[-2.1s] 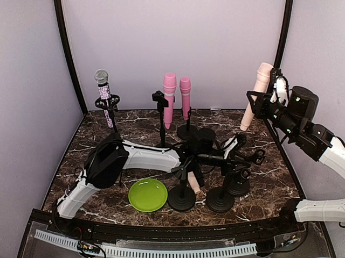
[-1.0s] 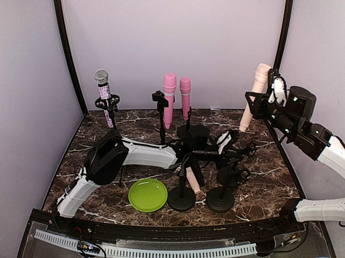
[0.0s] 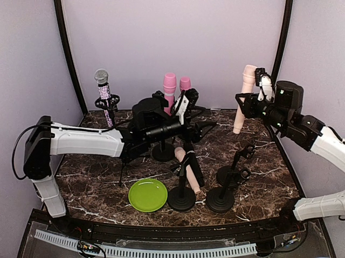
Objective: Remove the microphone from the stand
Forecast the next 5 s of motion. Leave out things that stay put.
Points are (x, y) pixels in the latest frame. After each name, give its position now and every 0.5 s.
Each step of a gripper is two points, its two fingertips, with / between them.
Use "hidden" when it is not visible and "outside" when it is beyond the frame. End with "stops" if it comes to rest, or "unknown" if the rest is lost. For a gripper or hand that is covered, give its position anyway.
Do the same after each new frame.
beige microphone: (244, 98) (221, 120) (210, 142) (206, 150) (202, 155) (199, 156) stops
pink microphone: (185, 98) (185, 98) (185, 98) (185, 98) (185, 98) (185, 98) (185, 98) (185, 98) (185, 98) (185, 96) (198, 87)
short black microphone stand: (188, 127) (188, 127) (188, 127) (188, 127) (188, 127) (188, 127) (188, 127) (188, 127) (188, 127) (188, 126) (198, 118)
left gripper: (217, 124)/(206, 109) (163, 124)/(151, 112) (133, 135)/(119, 124) (125, 130)/(109, 120) (122, 129)/(105, 119) (122, 130)/(105, 120) (122, 130)/(105, 120) (121, 130)/(104, 120) (121, 130)/(104, 120) (123, 132)/(107, 121) (123, 132)/(107, 121)
right gripper: (236, 96)/(245, 96) (212, 119)/(223, 116) (204, 141)/(214, 139) (200, 150)/(211, 147) (198, 153)/(210, 151) (196, 152)/(212, 150) (193, 139)/(208, 138) (183, 103)/(195, 102) (179, 86)/(190, 86) (179, 84)/(190, 84) (192, 74)/(203, 74)

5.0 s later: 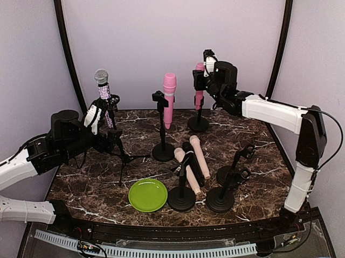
pink microphone: (199, 86) (220, 69) (219, 90) (188, 102) (170, 100) (166, 100) (163, 99) (160, 99) (157, 97) (158, 97) (160, 97)
short black microphone stand: (199, 118) (211, 107) (206, 138) (174, 151) (153, 153) (150, 153) (147, 152) (144, 152) (143, 150) (144, 151) (145, 152)
left gripper: (123, 132)/(107, 121) (135, 142)/(123, 129) (151, 137)/(145, 120) (157, 141)/(153, 125) (158, 142)/(155, 127) (156, 142)/(153, 131) (154, 142)/(151, 134) (152, 142)/(149, 138) stops
right gripper: (194, 73)/(204, 73) (215, 53)/(227, 54) (214, 70)/(225, 68) (185, 83)/(197, 77) (169, 80)/(181, 70) (164, 83)/(177, 72) (159, 86)/(173, 75) (155, 89)/(169, 77) (145, 98)/(161, 92) (145, 99)/(161, 93) (146, 100)/(162, 93)

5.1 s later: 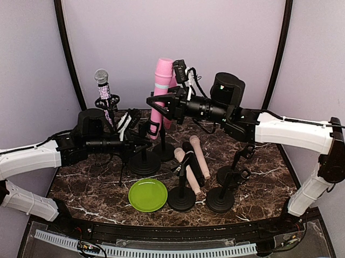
pink microphone: (160, 97) (160, 97) (161, 97) (164, 98) (166, 98) (167, 98) (171, 93) (181, 85) (194, 86) (211, 102) (209, 120)
short black microphone stand: (146, 153) (145, 152) (144, 152) (145, 153) (145, 154) (144, 154) (145, 154) (145, 153) (143, 150) (130, 151) (111, 170)
left gripper: (153, 144)/(150, 139) (152, 143)/(150, 139) (152, 143)/(149, 139) (153, 145)/(151, 140) (153, 145)/(151, 141) (153, 145)/(151, 141) (154, 145)/(152, 141) (154, 145)/(152, 141) (151, 142)/(148, 139) (135, 144)/(132, 141) (114, 164)/(110, 161)
right gripper: (147, 101)/(162, 94) (147, 99)/(163, 94) (148, 98)/(163, 94) (151, 98)/(166, 94) (152, 98)/(168, 94) (154, 97)/(169, 94) (158, 93)/(174, 90) (170, 82)/(184, 81) (183, 83)/(196, 83) (203, 100)/(215, 99) (203, 119)/(214, 118)

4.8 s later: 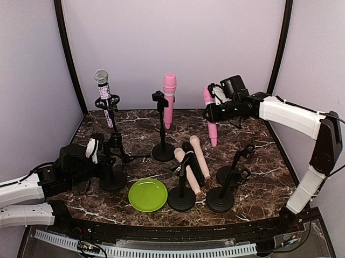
pink microphone: (210, 116) (206, 128) (205, 137) (204, 143) (204, 146) (206, 149) stops
short black microphone stand: (113, 168) (107, 175) (108, 176) (107, 181) (106, 185) stops
glittery microphone with silver head: (105, 96) (105, 96) (105, 96) (105, 96) (105, 96) (105, 96) (107, 95) (117, 96) (128, 105) (129, 111) (129, 111)
black tripod microphone stand: (119, 140) (119, 140) (119, 140) (119, 140) (119, 140) (119, 140) (120, 138) (124, 133) (129, 132) stops
left gripper: (116, 161)/(112, 158) (108, 169)/(105, 166) (110, 169)/(107, 166) (114, 171)/(107, 166) (114, 170)/(105, 162) (103, 152)/(93, 148) (125, 133)/(115, 125) (133, 125)/(120, 116) (129, 127)/(114, 117) stops
right gripper: (204, 115)/(215, 113) (200, 128)/(211, 127) (200, 137)/(211, 135) (198, 143)/(209, 141) (196, 145)/(210, 142) (197, 139)/(211, 137) (191, 116)/(201, 113) (182, 96)/(193, 91) (170, 83)/(185, 78) (159, 86)/(176, 80) (156, 87)/(173, 81)

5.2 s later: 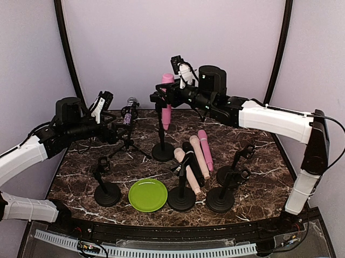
pink microphone: (167, 101) (169, 93) (184, 72) (189, 75) (188, 77) (186, 77) (184, 75) (165, 51) (150, 48) (149, 56) (147, 55)
tall black microphone stand: (161, 132) (156, 131) (164, 121) (173, 126) (173, 127) (171, 127) (168, 126) (154, 105) (143, 99) (141, 110) (141, 109)
left gripper: (130, 128)/(116, 117) (140, 133)/(127, 121) (150, 141)/(139, 128) (164, 145)/(156, 131) (173, 145)/(165, 134) (179, 145)/(171, 136) (174, 143)/(171, 139) (162, 123)/(159, 119) (151, 116)/(148, 113) (150, 126)/(147, 123) (150, 125)/(146, 122)
right gripper: (156, 87)/(172, 82) (158, 76)/(175, 72) (175, 46)/(190, 47) (177, 45)/(192, 47) (176, 46)/(191, 49) (175, 47)/(190, 49) (177, 48)/(191, 50) (183, 58)/(193, 59) (152, 96)/(162, 91) (138, 109)/(147, 104) (137, 109)/(145, 104)

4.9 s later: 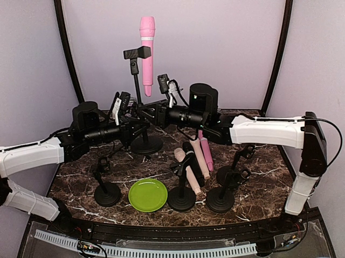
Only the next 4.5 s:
pink microphone: (147, 55) (150, 54) (150, 53) (145, 54) (143, 55) (147, 56) (151, 57) (151, 57) (137, 62) (120, 75)
tall black microphone stand: (141, 109) (142, 109) (142, 110) (139, 108) (138, 107) (139, 109) (142, 112) (142, 113) (136, 112) (133, 115)
left gripper: (150, 125)/(147, 122) (151, 127)/(148, 124) (152, 128)/(149, 124) (148, 123)/(145, 119) (147, 122)/(144, 118) (148, 124)/(145, 121) (151, 128)/(148, 124) (151, 130)/(148, 126) (145, 124)/(142, 121) (140, 121)/(137, 119)
right gripper: (137, 110)/(145, 104) (139, 110)/(146, 105) (145, 112)/(150, 106) (146, 111)/(152, 104) (140, 110)/(147, 104) (137, 111)/(145, 105) (138, 113)/(145, 107) (147, 113)/(152, 104) (152, 105)/(156, 95) (137, 106)/(149, 99)

